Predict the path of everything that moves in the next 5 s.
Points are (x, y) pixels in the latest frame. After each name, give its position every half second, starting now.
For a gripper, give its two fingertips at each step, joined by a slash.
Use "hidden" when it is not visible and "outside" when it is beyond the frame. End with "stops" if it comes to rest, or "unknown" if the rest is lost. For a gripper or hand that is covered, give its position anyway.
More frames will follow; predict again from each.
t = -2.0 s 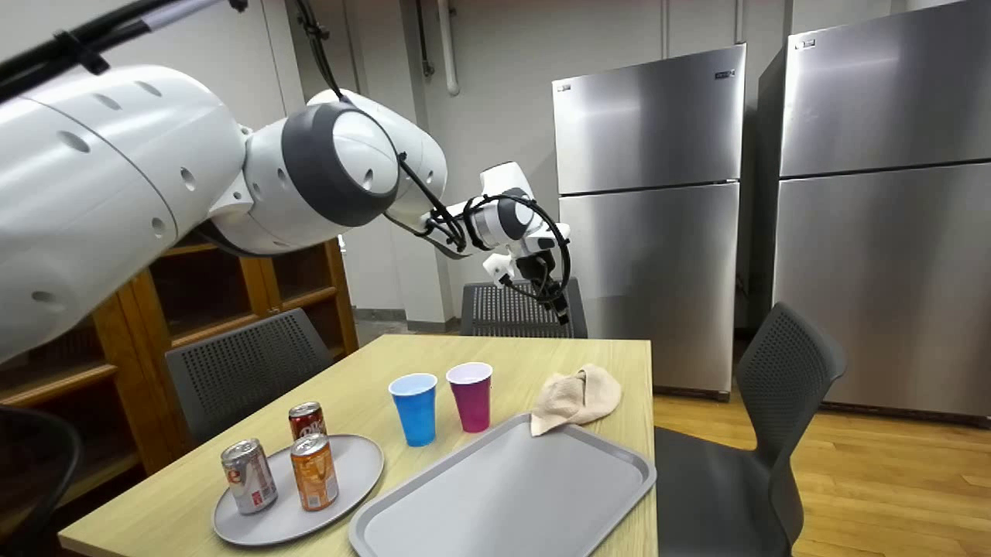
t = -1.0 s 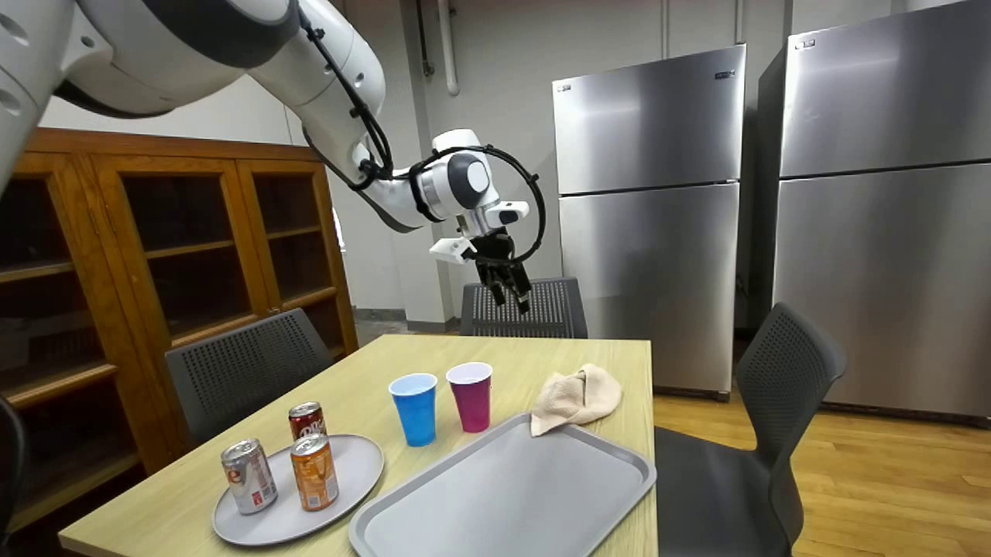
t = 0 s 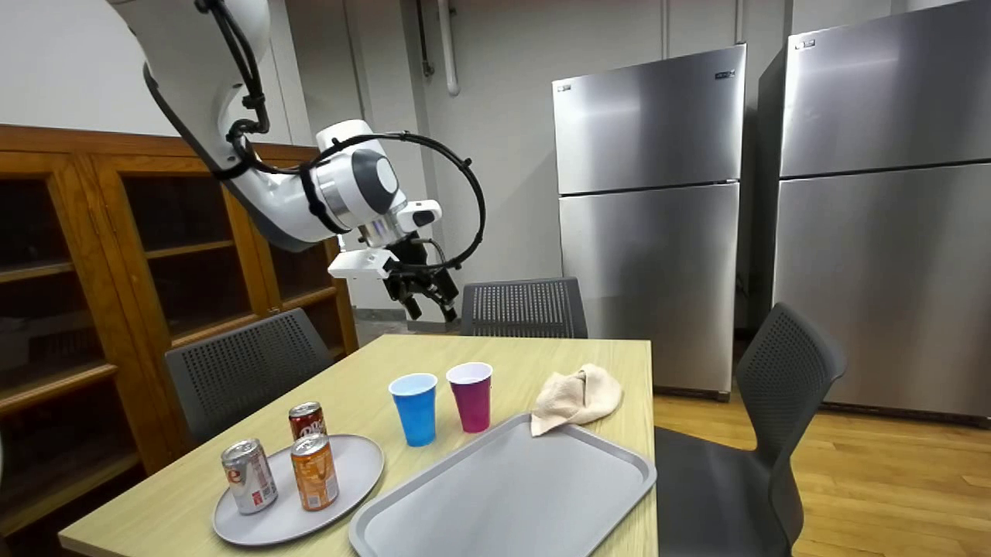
gripper: (453, 318)/(419, 317) (408, 324)/(368, 325) (370, 336)/(324, 338) (347, 342)/(298, 345) (346, 343)/(298, 346) (328, 345)/(277, 351) (325, 360)/(274, 367) (327, 379)/(277, 386) (325, 397)/(275, 404) (327, 410)/(278, 419) (323, 421)/(285, 428)

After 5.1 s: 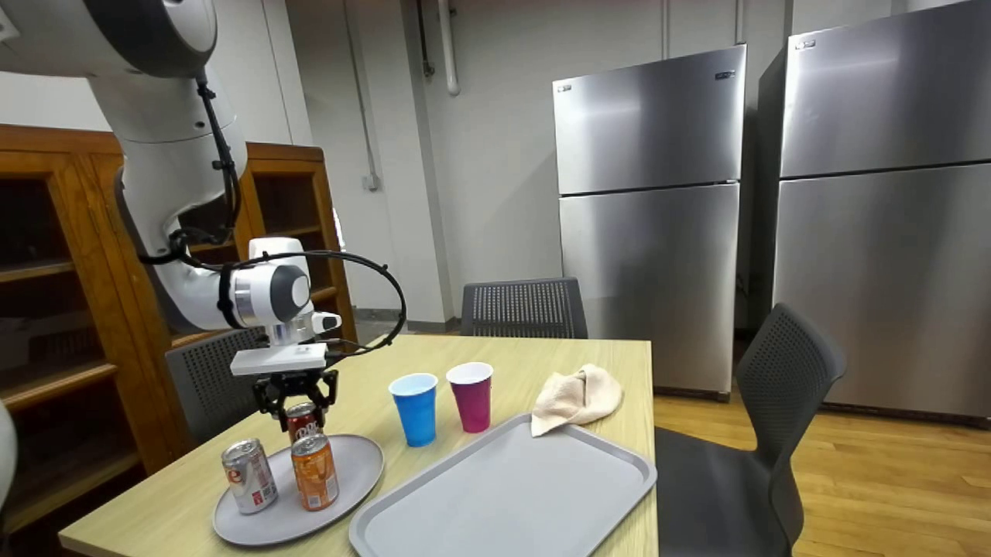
dark red Dr Pepper can: (307, 432) (320, 413) (340, 378) (365, 355) (395, 347) (436, 364) (470, 388) (496, 409) (522, 431) (536, 437) (540, 433)
gripper: (322, 423)/(289, 428) (333, 406)/(301, 411) (354, 368)/(322, 374) (379, 342)/(347, 349) (407, 335)/(374, 341) (454, 354)/(419, 358) (488, 382)/(452, 384) (516, 422)/(480, 421) (542, 434)/(508, 432) (557, 425)/(519, 422) (559, 392)/(512, 391)

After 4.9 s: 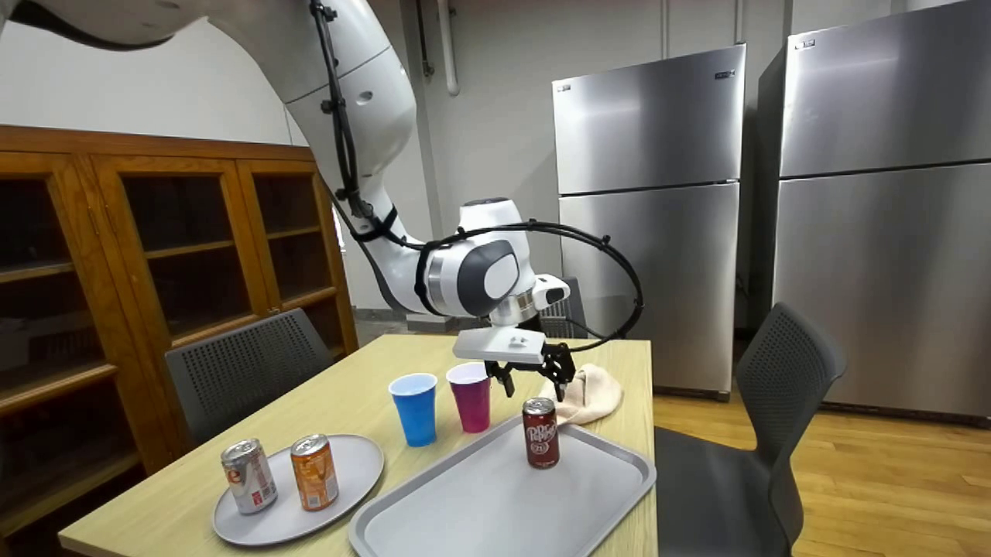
gripper: (561, 399)/(513, 397) (539, 346)/(493, 350) (491, 313)/(446, 322) (426, 301)/(381, 312) (366, 309)/(319, 320) (327, 316)/(277, 329) (290, 330)/(236, 344) (270, 352)/(213, 366) (260, 375)/(201, 391) (255, 399)/(194, 417) (253, 419)/(190, 439)

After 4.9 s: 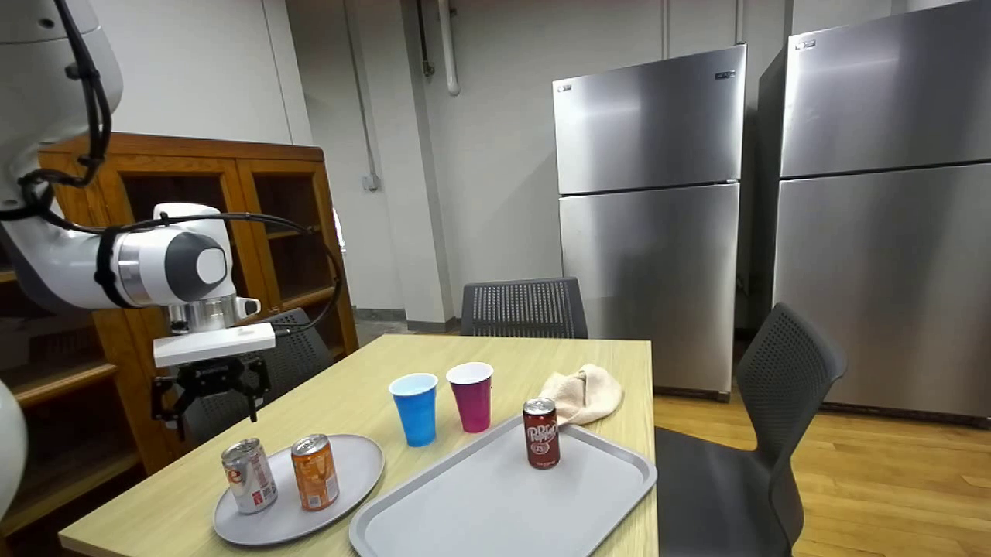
silver soda can: (249, 477) (249, 477) (249, 477) (250, 466) (251, 449) (272, 416) (301, 377) (338, 365) (378, 374) (410, 397) (430, 419)
gripper: (252, 417)/(189, 437) (262, 429)/(200, 450) (272, 448)/(210, 468) (264, 460)/(218, 476) (267, 445)/(226, 459) (279, 394)/(241, 407) (313, 359)/(277, 371) (353, 347)/(320, 357) (392, 364)/(358, 372) (424, 387)/(389, 393) (444, 408)/(408, 413)

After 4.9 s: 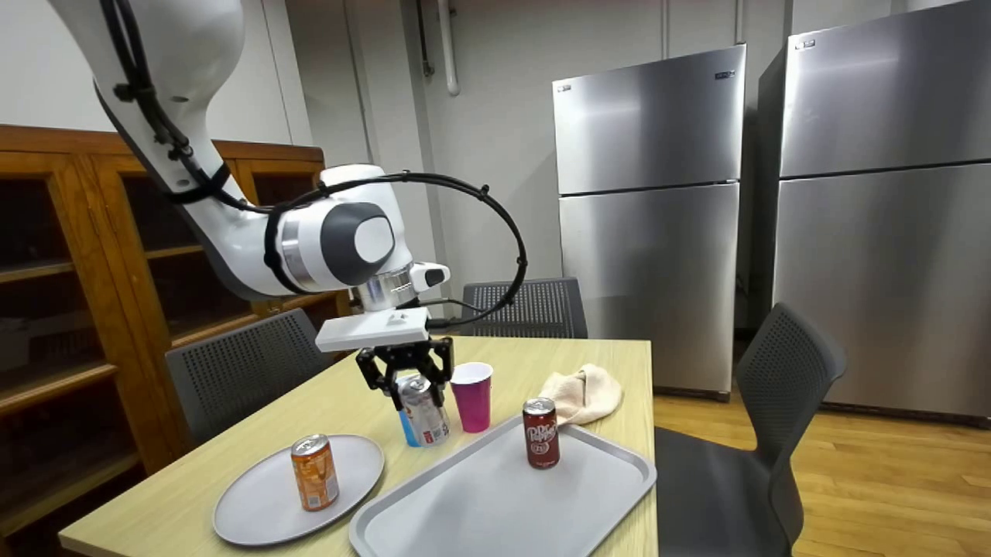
silver soda can: (424, 412) (445, 439) (461, 457) (471, 465) stops
gripper: (439, 402)/(403, 407) (461, 431)/(424, 434) (479, 452)/(442, 454) (485, 455)/(449, 456) (498, 417)/(446, 421) (480, 368)/(430, 376) (423, 346)/(374, 353) (360, 346)/(310, 351) (330, 364)/(277, 370) (321, 386)/(266, 392) (319, 410)/(264, 412)

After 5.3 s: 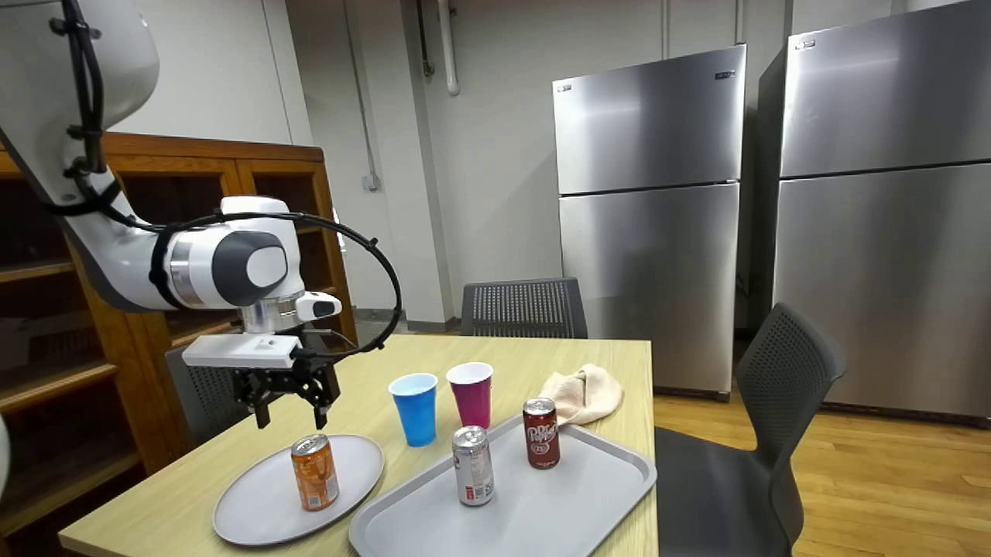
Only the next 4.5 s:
orange soda can: (314, 472) (314, 472) (314, 472) (314, 472) (317, 468) (326, 444) (342, 410) (373, 391) (415, 386) (457, 381)
gripper: (321, 423)/(267, 424) (326, 446)/(273, 445) (330, 461)/(279, 457) (337, 458)/(289, 453) (336, 459)/(305, 455) (348, 434)/(317, 431) (358, 399)/(327, 397) (388, 373)/(356, 371) (437, 365)/(404, 361) (482, 366)/(448, 360)

